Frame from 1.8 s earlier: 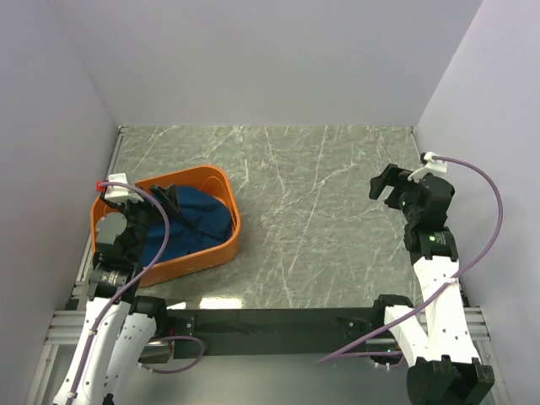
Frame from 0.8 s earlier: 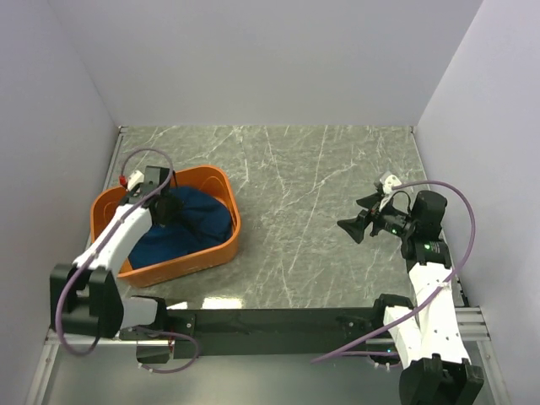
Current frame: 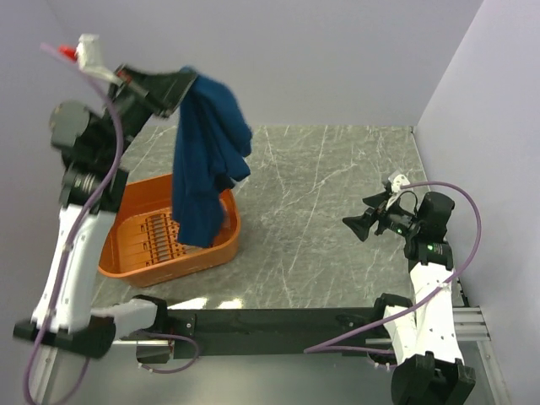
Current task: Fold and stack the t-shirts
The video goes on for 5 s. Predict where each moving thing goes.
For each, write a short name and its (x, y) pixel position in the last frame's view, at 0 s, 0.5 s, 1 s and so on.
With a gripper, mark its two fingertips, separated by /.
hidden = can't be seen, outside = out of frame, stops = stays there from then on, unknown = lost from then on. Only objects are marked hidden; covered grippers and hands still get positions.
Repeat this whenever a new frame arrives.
blue t-shirt: (208, 154) (256, 167) (287, 188) (284, 213) stops
orange plastic basket: (167, 225) (167, 225) (167, 225) (167, 225) (167, 225) (160, 224) (175, 191) (168, 168) (167, 159) (170, 156) (170, 156)
robot's left gripper: (194, 72)/(194, 72) (282, 62)/(282, 62) (286, 132)/(301, 131) (221, 164)/(245, 160) (220, 203)/(244, 195) (228, 205)/(229, 204) (233, 202)/(234, 203) (215, 202)/(216, 203) (208, 188)/(210, 190) (196, 151)/(219, 169) (204, 132)/(227, 129)

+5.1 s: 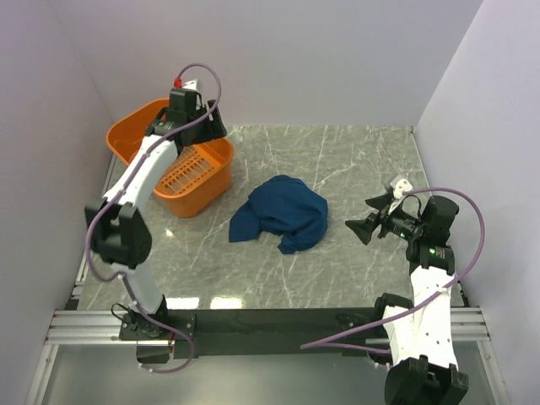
blue t-shirt: (284, 213) (284, 213) (284, 213) (284, 213) (284, 213) (284, 213) (285, 212) (290, 209) (320, 208) (324, 212) (324, 213)
orange plastic basket: (170, 156) (170, 156) (158, 159) (146, 149) (139, 143) stops
robot's left gripper: (205, 137)/(226, 132) (217, 144)/(226, 138) (209, 153)/(214, 151) (188, 162)/(192, 162) (178, 156)/(182, 156) (154, 143)/(186, 146) (182, 191)/(207, 197) (189, 196)/(212, 204) (218, 202)/(238, 209) (253, 186)/(272, 193) (267, 206)/(276, 210)
robot's right gripper: (347, 220)/(364, 201) (347, 220)/(365, 201) (347, 220)/(365, 201) (346, 220)/(364, 202) (346, 220)/(363, 202) (335, 231)/(349, 211) (317, 216)/(330, 201) (322, 205)/(322, 205) (375, 178)/(375, 178) (375, 193)/(375, 193) (373, 199)/(373, 199)

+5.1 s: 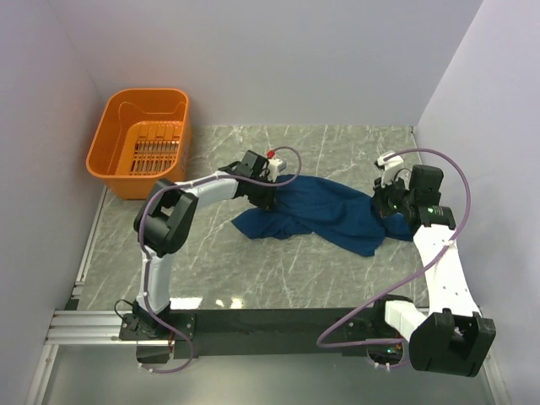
blue t-shirt: (324, 213) (335, 192) (332, 220) (310, 233) (305, 234) stops
robot's left gripper: (272, 208)/(273, 208) (255, 164)/(255, 164) (196, 150)/(196, 150) (253, 160)/(253, 160) (251, 144)/(275, 148) (219, 216)/(240, 216) (226, 234)/(244, 231) (229, 235)/(246, 232) (235, 239)/(251, 239) (255, 288)/(273, 287) (268, 285)/(284, 283)
robot's right gripper: (372, 200)/(372, 200) (396, 162)/(396, 162) (440, 157)/(440, 157) (368, 185)/(369, 185) (350, 211)/(365, 195) (336, 264)/(345, 248) (338, 262)/(340, 259) (375, 186)/(375, 186) (372, 163)/(393, 158) (361, 252)/(373, 238) (368, 245)/(380, 234)

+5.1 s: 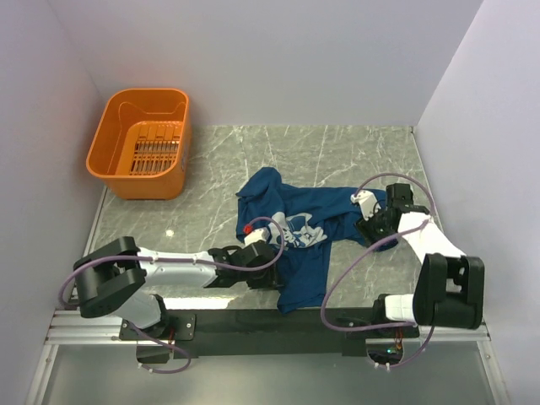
blue t-shirt: (306, 230) (306, 233) (305, 238) (303, 231) (301, 214) stops
robot's left gripper: (271, 284)/(282, 282) (255, 273)/(255, 273) (225, 257)/(225, 257) (231, 233)/(231, 233) (226, 185)/(241, 179) (217, 234)/(232, 228) (224, 236)/(238, 230) (235, 240)/(246, 235) (241, 234)/(245, 233) (239, 233)/(249, 229) (244, 238)/(252, 235)
robot's right gripper: (367, 246)/(378, 236) (386, 237)/(386, 237) (415, 244)/(415, 244) (393, 222)/(393, 222) (382, 183)/(394, 182) (378, 199)/(389, 199) (379, 199)/(389, 200) (383, 200)/(383, 200) stops

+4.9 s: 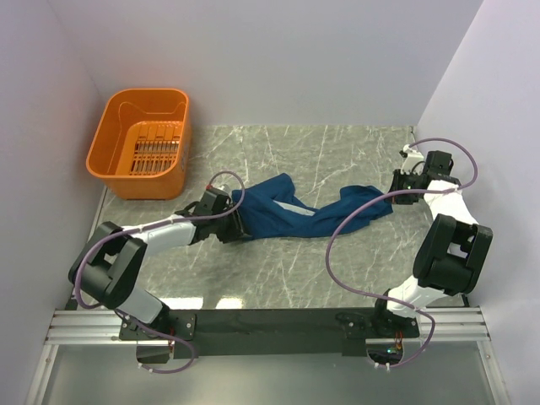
blue t-shirt: (300, 212) (300, 212) (301, 212) (303, 212) (307, 214) (304, 212) (324, 106) (311, 172) (311, 205) (308, 215) (308, 215)
robot's left gripper: (243, 237)/(251, 234) (246, 244)/(256, 239) (247, 239)/(251, 238) (247, 231)/(247, 231) (238, 220)/(238, 220) (224, 190)/(224, 190) (211, 51)/(211, 51) (223, 184)/(223, 184) (221, 253)/(222, 253) (216, 233)/(232, 227) (270, 201)/(288, 203)
robot's right gripper: (385, 200)/(385, 200) (386, 199)/(386, 199) (386, 200)/(386, 200) (390, 200)/(390, 200) (392, 190)/(392, 190) (385, 171)/(385, 171) (460, 55)/(460, 55) (399, 189)/(399, 189) (397, 256)/(397, 256) (392, 247)/(405, 239) (382, 210)/(391, 211)

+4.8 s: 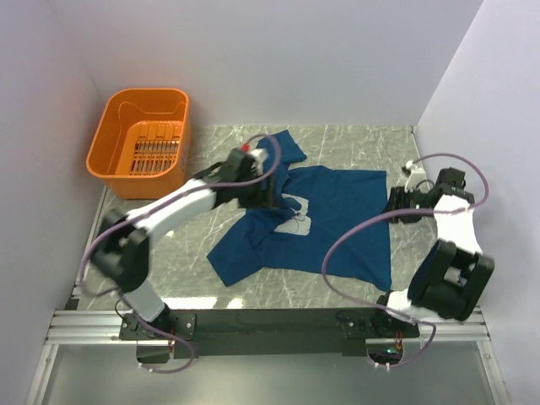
blue t-shirt: (308, 215) (308, 215) (308, 215) (308, 215) (308, 215) (303, 215) (298, 214) (296, 213) (296, 213) (291, 214) (289, 214)
robot's left gripper: (260, 207)/(278, 207) (267, 215)/(281, 218) (238, 212)/(238, 212) (250, 199)/(263, 198) (276, 213)/(286, 217) (246, 201)/(246, 201) (208, 192)/(225, 188) (240, 148)/(256, 149) (246, 159)/(250, 159) (216, 181)/(224, 179) (220, 151)/(233, 149)
robot's right gripper: (379, 218)/(389, 217) (381, 212)/(390, 213) (382, 216)/(391, 218) (380, 217)/(392, 218) (380, 217)/(391, 218) (380, 219)/(392, 220) (380, 209)/(392, 210) (374, 177)/(385, 176) (372, 175)/(383, 176) (370, 181)/(382, 182) (369, 166)/(380, 168)

